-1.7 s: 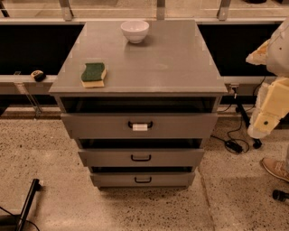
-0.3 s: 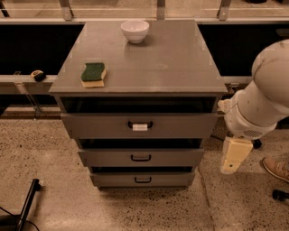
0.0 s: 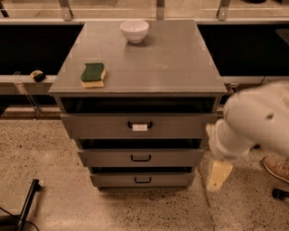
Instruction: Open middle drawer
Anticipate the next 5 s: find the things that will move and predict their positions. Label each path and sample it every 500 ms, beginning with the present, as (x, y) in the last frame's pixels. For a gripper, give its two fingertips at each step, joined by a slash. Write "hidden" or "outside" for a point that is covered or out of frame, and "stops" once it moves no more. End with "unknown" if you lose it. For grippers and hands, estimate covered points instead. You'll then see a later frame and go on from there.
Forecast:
grey middle drawer with black handle: (141, 153) (141, 153) (141, 153) (141, 153) (141, 153) (141, 153) (141, 153) (141, 153) (141, 153) (141, 157) (141, 161)
robot gripper: (207, 127)/(212, 189) (201, 138)/(206, 196) (193, 143)/(197, 196) (182, 144)/(186, 193) (172, 146)/(176, 189) (171, 143)/(173, 184) (170, 144)/(171, 180) (170, 146)/(170, 177) (171, 146)/(170, 177) (169, 153)/(171, 187) (168, 162)/(175, 199)

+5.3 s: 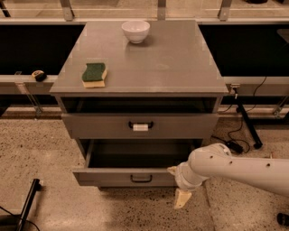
grey middle drawer with black handle: (141, 164) (141, 164) (141, 164) (141, 164) (141, 166) (141, 170) (141, 173) stops
robot gripper: (168, 169)/(177, 208) (168, 167)/(177, 206) (163, 162)/(172, 198) (162, 164)/(167, 195) (164, 168)/(168, 198) (169, 175)/(174, 205) (176, 185)/(182, 217) (174, 174)/(179, 206) (166, 166)/(167, 178) (158, 169)/(158, 172) (152, 175)/(153, 178)

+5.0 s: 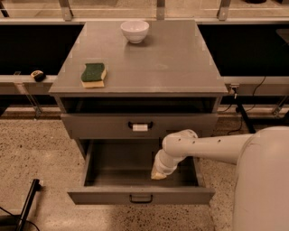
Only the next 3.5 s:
grey middle drawer with black handle: (141, 174) (141, 175) (141, 180) (141, 184) stops
robot gripper: (152, 175)/(153, 178) (151, 185)/(152, 188) (154, 197)/(156, 200) (158, 204)/(161, 207) (166, 200)/(169, 203) (173, 197)/(175, 201) (173, 198)/(175, 201) (170, 187)/(176, 210)

